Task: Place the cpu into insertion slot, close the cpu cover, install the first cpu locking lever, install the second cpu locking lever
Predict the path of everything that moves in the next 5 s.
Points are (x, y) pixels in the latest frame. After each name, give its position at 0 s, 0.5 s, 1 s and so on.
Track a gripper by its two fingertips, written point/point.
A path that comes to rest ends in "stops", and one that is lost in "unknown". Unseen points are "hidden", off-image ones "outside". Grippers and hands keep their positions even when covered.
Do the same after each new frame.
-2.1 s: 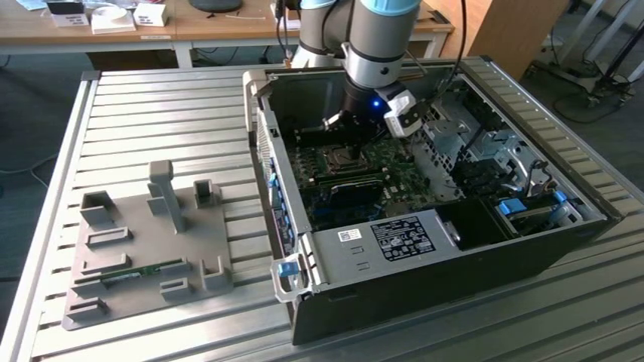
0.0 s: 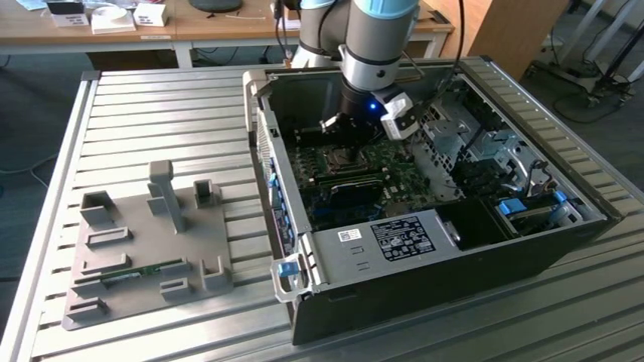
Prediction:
gripper: (354, 157)/(354, 157) (351, 158)/(351, 158) (350, 160)/(349, 160) (349, 162)/(348, 162) (348, 163)/(348, 163) (346, 164)/(346, 164) (346, 164)/(346, 165) (345, 165)/(345, 165) stops

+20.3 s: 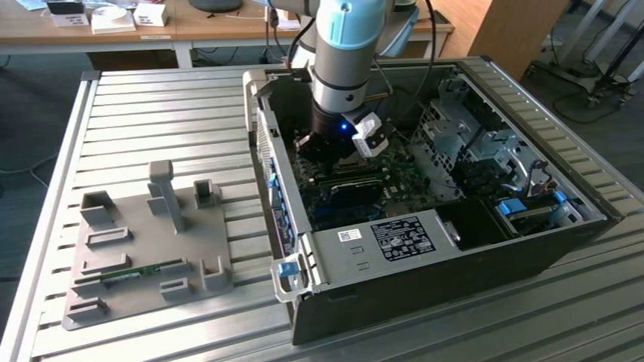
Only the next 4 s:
gripper: (329, 171)/(329, 171) (329, 171)/(329, 171) (329, 171)/(329, 171) (329, 170)/(329, 170) (330, 167)/(329, 167) (330, 162)/(330, 162) (331, 162)/(331, 162) (334, 161)/(334, 161) (341, 159)/(341, 159)

